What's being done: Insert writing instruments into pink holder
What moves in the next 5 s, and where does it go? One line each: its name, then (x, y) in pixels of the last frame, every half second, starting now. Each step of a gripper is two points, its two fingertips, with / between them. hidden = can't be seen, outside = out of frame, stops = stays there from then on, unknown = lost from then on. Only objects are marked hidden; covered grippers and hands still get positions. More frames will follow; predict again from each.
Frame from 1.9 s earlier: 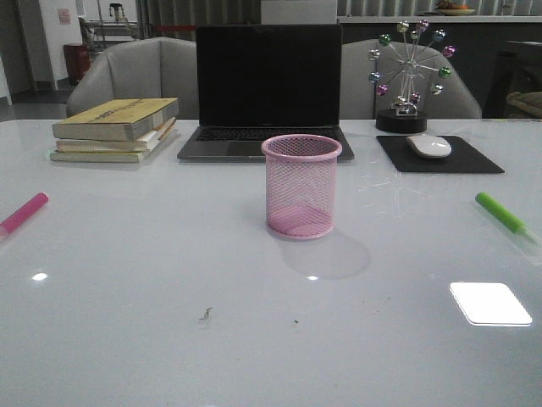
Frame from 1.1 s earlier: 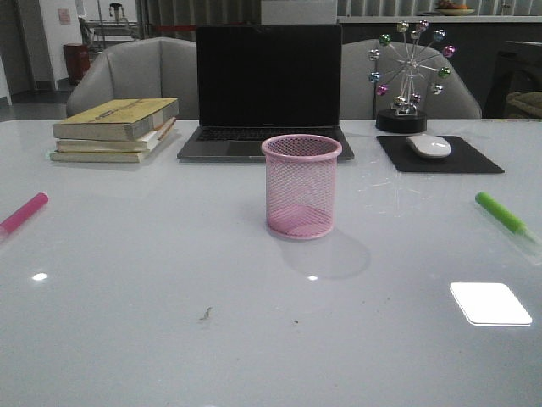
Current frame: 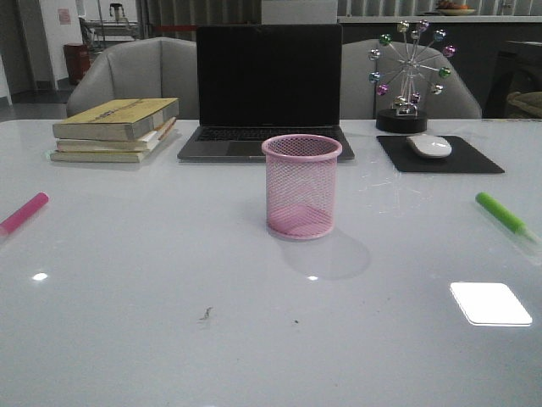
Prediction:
green highlighter pen: (507, 219) (507, 219) (507, 219) (507, 219) (510, 215) (484, 123) (420, 87) (330, 90) (297, 110) (297, 123) (297, 140)
robot's right gripper: outside outside (513, 177)/outside (492, 227)/(527, 227) (504, 235)/(528, 236) (486, 189)/(509, 187) outside (305, 89)/(327, 87) (289, 113)/(310, 109) (288, 130)/(310, 126) (286, 130)/(312, 126)

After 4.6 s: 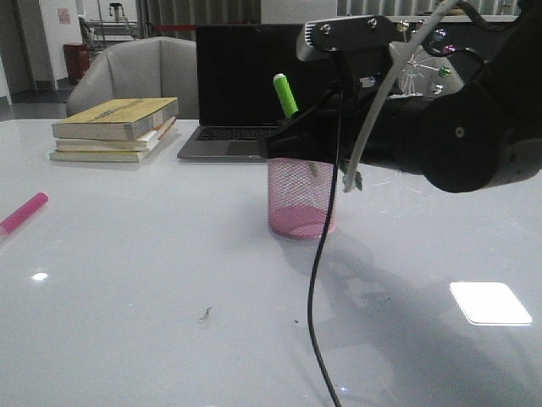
green highlighter pen: (296, 125) (298, 144) (299, 162) (300, 176) stops
robot's right gripper: (287, 130)/(310, 126) (285, 131)/(313, 126) (289, 86)/(320, 80) outside outside outside outside stops

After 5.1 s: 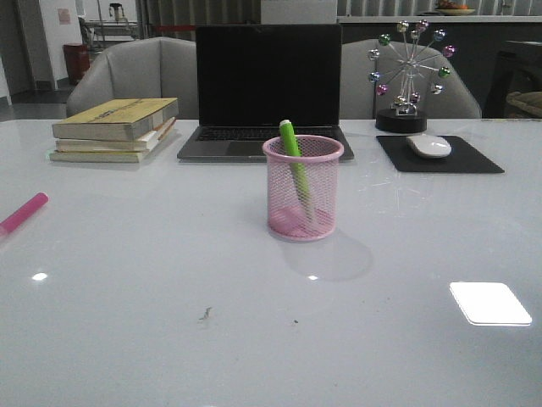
pink highlighter pen: (18, 219) (18, 219) (18, 219) (18, 219) (18, 219) (17, 220) hidden hidden hidden (324, 25) (319, 70)
robot's left gripper: outside outside outside outside/(25, 197) outside/(38, 223) (6, 230)/(23, 230) (58, 166)/(74, 166) outside outside (318, 23)/(336, 21) (319, 79)/(336, 78)

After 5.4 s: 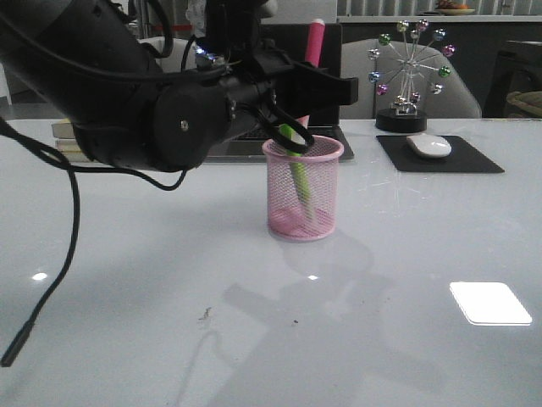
pink highlighter pen: (307, 81) (303, 78) (307, 119) (310, 160) (312, 176) stops
robot's left gripper: (306, 86)/(323, 85) (302, 84)/(319, 83) (302, 111)/(335, 110) (301, 56)/(337, 52) outside outside outside outside stops

